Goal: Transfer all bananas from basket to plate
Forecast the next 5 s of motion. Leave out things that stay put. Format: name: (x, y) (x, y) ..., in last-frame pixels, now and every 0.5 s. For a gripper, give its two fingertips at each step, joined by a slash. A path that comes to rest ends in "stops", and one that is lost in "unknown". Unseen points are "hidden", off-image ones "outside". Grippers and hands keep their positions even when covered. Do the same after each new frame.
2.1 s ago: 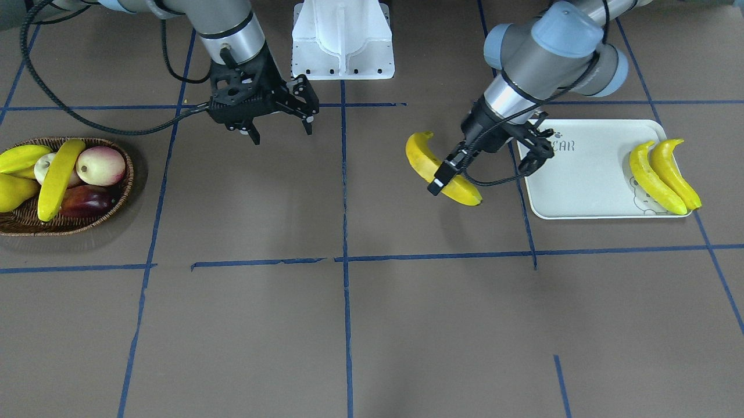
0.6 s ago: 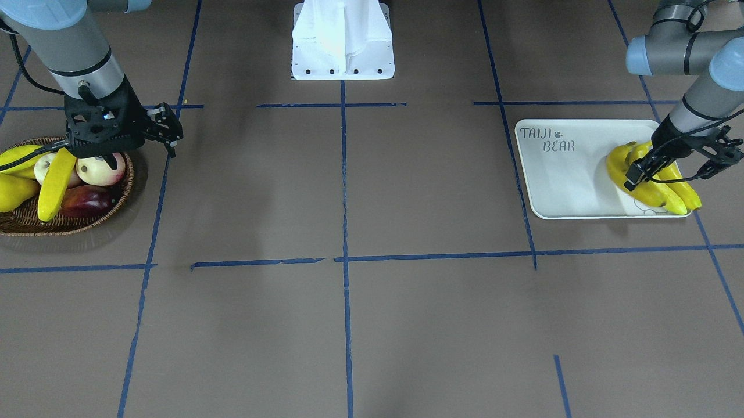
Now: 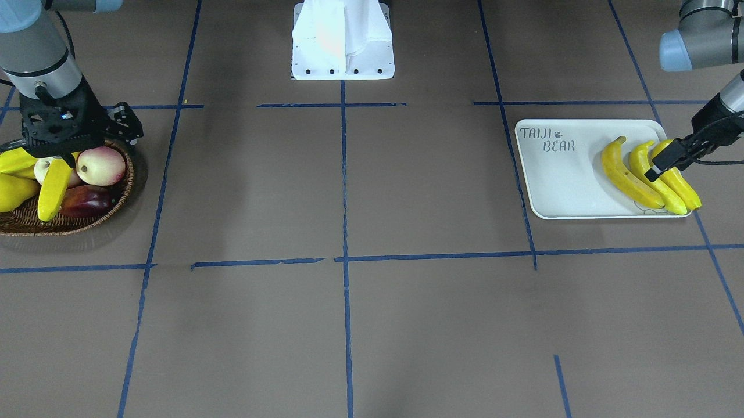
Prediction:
yellow banana: (57, 180) (57, 180) (55, 180) (50, 181) (48, 182) (50, 184) (81, 181) (126, 176) (198, 165) (270, 155) (318, 146)
robot's left gripper: (676, 169)/(648, 179) (675, 168)/(648, 176) (674, 168)/(647, 175) (674, 167)/(647, 174) (674, 166)/(647, 174) (674, 166)/(647, 174) (668, 167)/(641, 173) (604, 171)/(580, 173) (511, 162)/(490, 169) (444, 149)/(422, 160) (382, 140)/(358, 151)
robot's right gripper: (134, 153)/(79, 164) (88, 150)/(34, 156) (75, 171)/(28, 166) (73, 175)/(33, 169) (69, 171)/(36, 168) (66, 170)/(45, 168) (83, 163)/(62, 163) (139, 159)/(120, 162) (213, 147)/(196, 153) (288, 136)/(272, 145) (329, 127)/(314, 136)

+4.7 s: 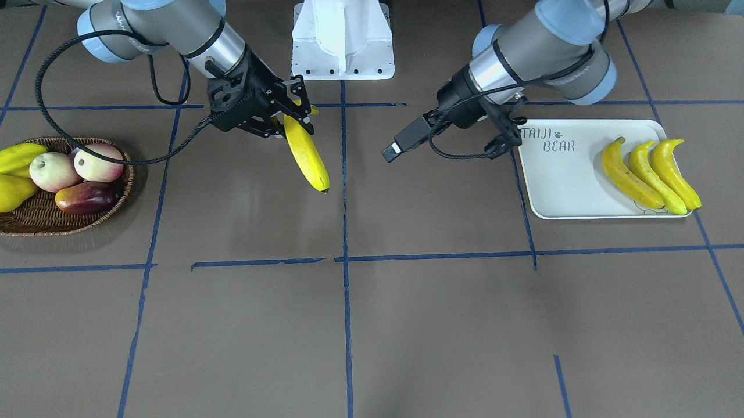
yellow banana: (305, 150) (330, 143) (342, 139) (343, 136) (374, 143) (451, 165) (529, 186) (573, 184) (604, 180) stops
robot's left gripper: (409, 146)/(386, 157) (368, 138)/(343, 148) (353, 135)/(328, 146) (342, 141)/(331, 147) (347, 146)/(338, 150) (407, 178)/(401, 184) (527, 203)/(522, 208) (599, 193)/(593, 198) (627, 180)/(612, 188) (684, 166)/(651, 171) outside/(705, 153)
robot's right gripper: (313, 131)/(297, 140) (340, 122)/(325, 132) (350, 115)/(335, 125) (351, 114)/(334, 125) (354, 105)/(315, 130) (311, 125)/(272, 145) (238, 165)/(195, 176) (167, 181)/(119, 192) (138, 182)/(89, 195) (85, 186)/(32, 200) outside

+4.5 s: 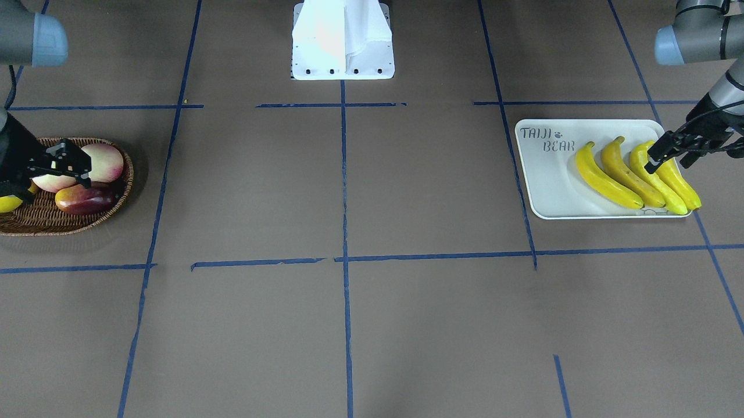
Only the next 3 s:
robot's left gripper: (680, 167)/(647, 172) (743, 158)/(700, 155) outside outside stops
robot's right gripper: (92, 185)/(40, 200) outside outside outside stops

